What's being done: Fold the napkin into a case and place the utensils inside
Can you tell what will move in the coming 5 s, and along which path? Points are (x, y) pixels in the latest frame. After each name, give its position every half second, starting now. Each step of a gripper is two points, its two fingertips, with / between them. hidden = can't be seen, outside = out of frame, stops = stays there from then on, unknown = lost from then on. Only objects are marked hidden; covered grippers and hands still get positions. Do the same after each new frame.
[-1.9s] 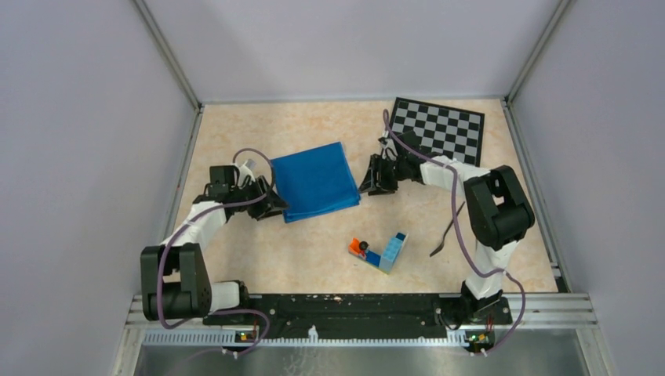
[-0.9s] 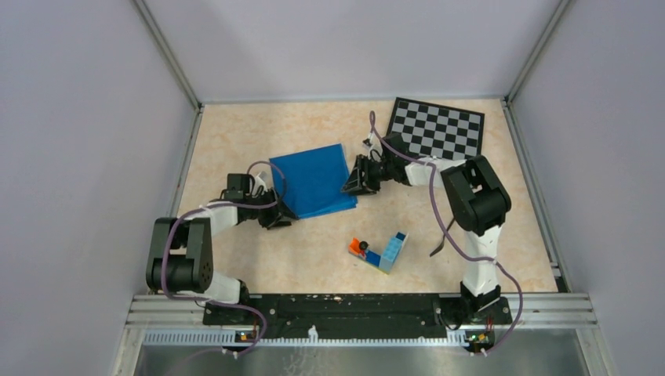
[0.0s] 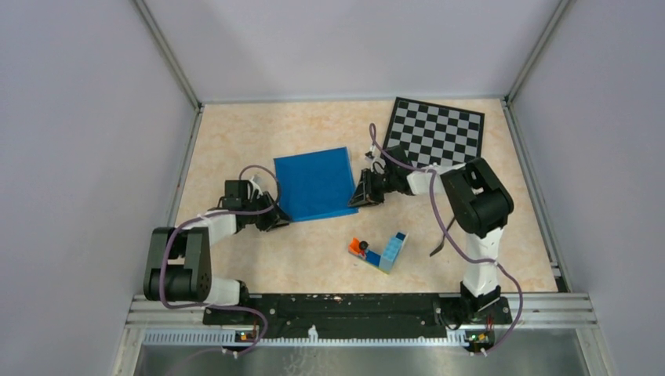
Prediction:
robot's right gripper: (349, 205)/(351, 206) (357, 204)/(365, 207) (359, 206)/(365, 208) (359, 207)/(364, 209) (359, 203)/(364, 205) (358, 205)/(362, 207) (357, 205)/(362, 207) stops

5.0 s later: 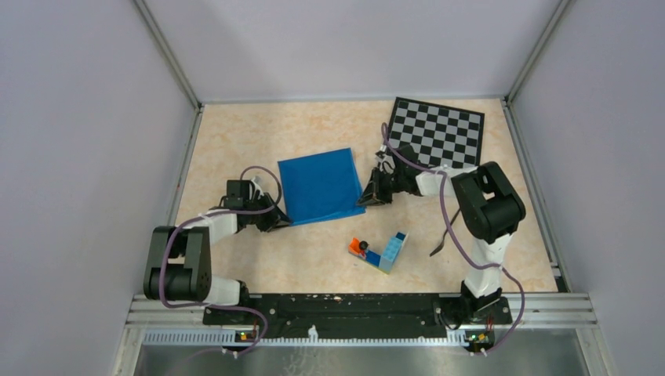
robot's left gripper: (290, 223)/(292, 222) (291, 222)/(291, 222) (292, 222)/(292, 222) (292, 222)/(292, 222) (290, 223)/(292, 221) (282, 228)/(287, 224) (284, 221)/(288, 218) (286, 219)/(288, 218) (286, 220)/(288, 218) (278, 222)/(283, 219) (265, 190)/(275, 183)
robot's right gripper: (357, 204)/(357, 205) (310, 176)/(310, 176) (291, 175)/(292, 175) (284, 167)/(284, 167) (281, 167)/(281, 168) (281, 168)/(281, 168) (281, 168)/(281, 168) (277, 162)/(277, 162) (274, 166)/(275, 166) (273, 167)/(276, 169) (286, 156)/(292, 157)

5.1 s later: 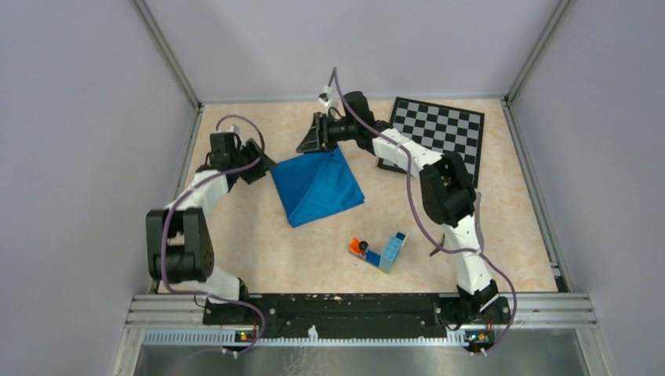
robot's left gripper: (266, 173)/(276, 165) (272, 162)/(277, 159) (274, 166)/(277, 164) (275, 166)/(275, 166) (272, 168)/(272, 168) (270, 174)/(270, 174) (270, 171)/(270, 171) (271, 174)/(271, 174) (272, 173)/(272, 173) (272, 179)/(272, 179) (271, 187)/(271, 187)
robot's right gripper: (298, 151)/(304, 152) (331, 146)/(335, 148) (330, 154)/(333, 156) (329, 162)/(332, 164) (303, 183)/(309, 185) (288, 191)/(294, 192) (305, 191)/(309, 193) (314, 181)/(319, 184) (325, 182)/(326, 183) stops

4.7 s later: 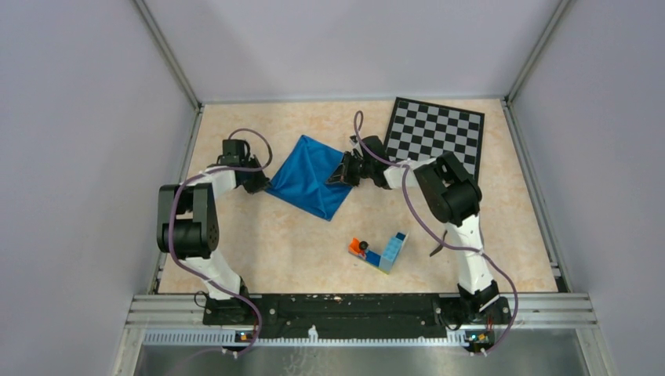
robot's left gripper: (271, 186)/(271, 186) (271, 187)/(271, 187) (271, 186)/(271, 186) (271, 186)/(271, 186) (270, 185)/(270, 185) (265, 187)/(270, 184) (263, 202)/(275, 184) (269, 199)/(274, 185) (268, 189)/(270, 184) (270, 182)/(270, 182) (271, 182)/(271, 182)
robot's right gripper: (327, 182)/(327, 183) (320, 184)/(323, 185) (308, 199)/(309, 199) (320, 214)/(321, 214) (320, 216)/(321, 216) (322, 219)/(323, 219) (321, 217)/(322, 217) (320, 217)/(321, 217) (319, 218)/(319, 218) (318, 215)/(325, 210) (305, 219)/(313, 203)

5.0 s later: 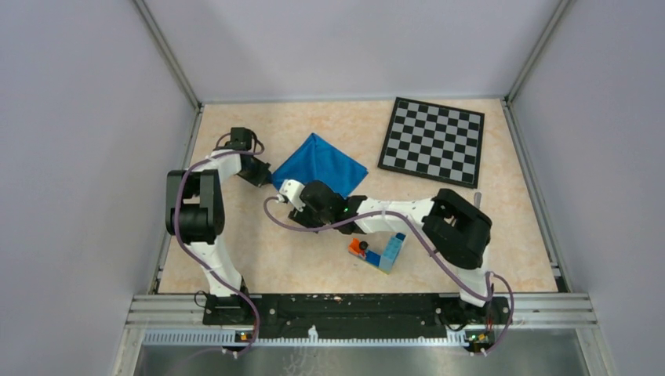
blue napkin: (318, 175) (319, 175) (319, 175) (318, 178) (317, 181) (313, 183) (294, 198) (255, 217) (223, 226) (275, 204) (283, 192)
robot's left gripper: (272, 182)/(272, 182) (272, 182)/(272, 182) (272, 182)/(272, 182) (263, 188)/(275, 173) (278, 201)/(288, 182) (282, 195)/(283, 193) (260, 209)/(260, 209) (207, 200)/(207, 200) (241, 186)/(241, 186) (306, 178)/(306, 178) (303, 171)/(325, 171)
robot's right gripper: (306, 218)/(313, 203) (307, 217)/(313, 205) (312, 211)/(315, 205) (310, 209)/(310, 208) (309, 209)/(309, 208) (308, 210)/(308, 210) (285, 226)/(285, 226) (237, 237)/(237, 236) (252, 229)/(252, 229) (307, 224)/(308, 224) (329, 216)/(337, 216)

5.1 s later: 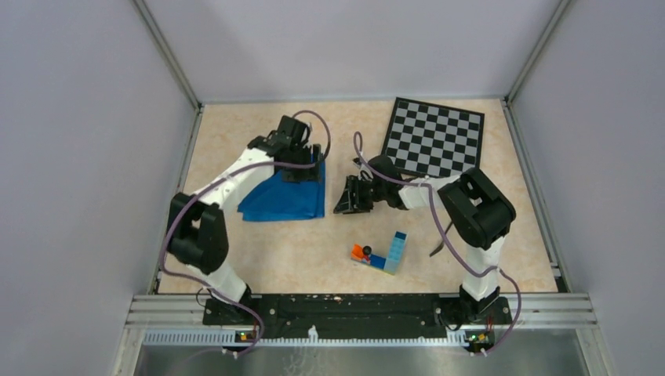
blue napkin: (285, 189) (285, 188) (285, 188) (285, 188) (286, 189) (286, 190) (286, 191) (288, 192) (314, 192) stops
robot's left gripper: (301, 181)/(320, 181) (309, 210)/(320, 210) (312, 217)/(317, 217) (317, 214)/(317, 214) (322, 215)/(322, 215) (314, 212)/(330, 214) (280, 193)/(301, 191) (271, 190)/(293, 187) (283, 199)/(295, 187) (276, 178)/(284, 167) (277, 179)/(282, 172)
robot's right gripper: (334, 211)/(342, 212) (324, 209)/(327, 211) (321, 212)/(323, 213) (321, 213)/(322, 213) (321, 213)/(321, 213) (324, 213)/(326, 214) (318, 216)/(324, 217) (324, 217)/(324, 217) (370, 187)/(376, 186) (342, 194)/(346, 194) (349, 191)/(356, 191)

